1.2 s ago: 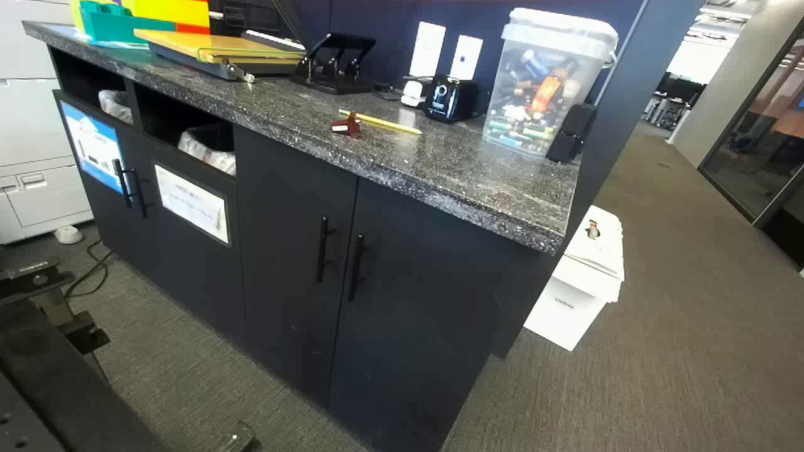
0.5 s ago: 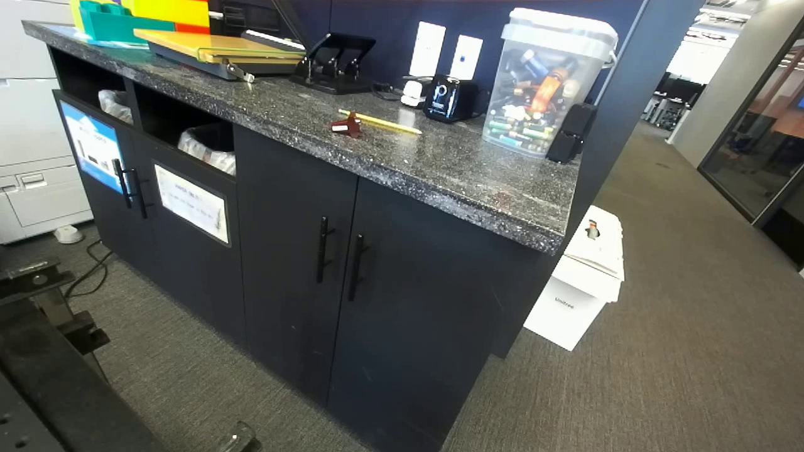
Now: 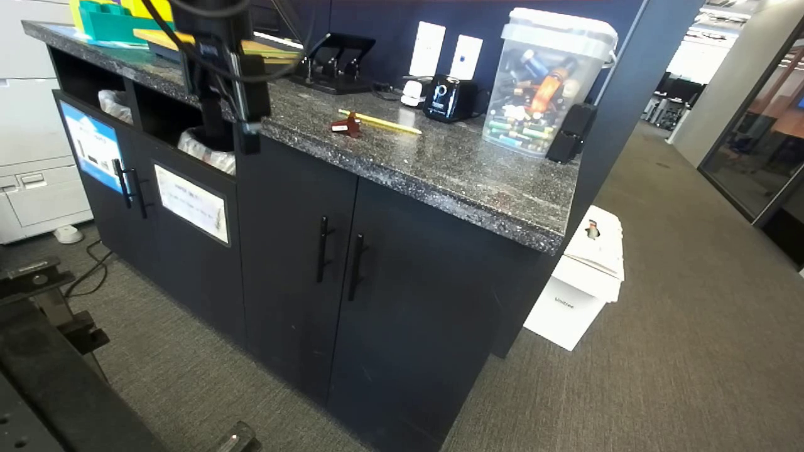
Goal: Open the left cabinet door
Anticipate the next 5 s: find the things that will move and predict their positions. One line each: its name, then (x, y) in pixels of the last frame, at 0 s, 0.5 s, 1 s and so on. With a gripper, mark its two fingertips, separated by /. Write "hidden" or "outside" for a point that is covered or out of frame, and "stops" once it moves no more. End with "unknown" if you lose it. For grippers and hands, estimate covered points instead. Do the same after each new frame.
black cabinet door: (290, 266) (290, 266) (290, 266) (290, 266) (290, 266) (290, 266) (290, 266) (290, 266) (287, 268) (278, 273) (271, 275)
gripper: (254, 154)/(221, 137) (301, 265)/(276, 245) (319, 266)/(297, 246) (331, 252)/(313, 235) (331, 249)/(325, 244) (332, 248)/(329, 245) (331, 250)/(328, 247) (330, 250)/(326, 247) (321, 254)/(317, 251) (297, 262)/(294, 258) (285, 265)/(282, 261)

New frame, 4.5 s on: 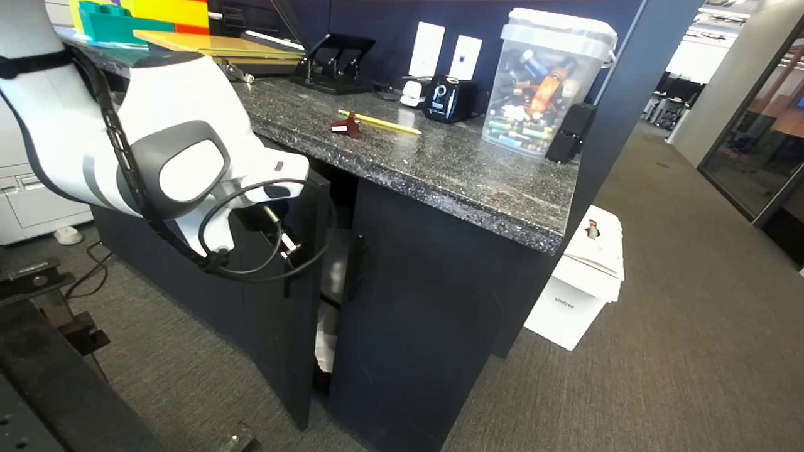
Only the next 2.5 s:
black cabinet door: (279, 272) (271, 275) (264, 278) (253, 278) (240, 277) (240, 277)
gripper: (297, 262)/(294, 258) (287, 265)/(284, 260) (265, 269)/(262, 264) (246, 273)/(236, 259) (186, 287)/(159, 255) (129, 288)/(93, 255)

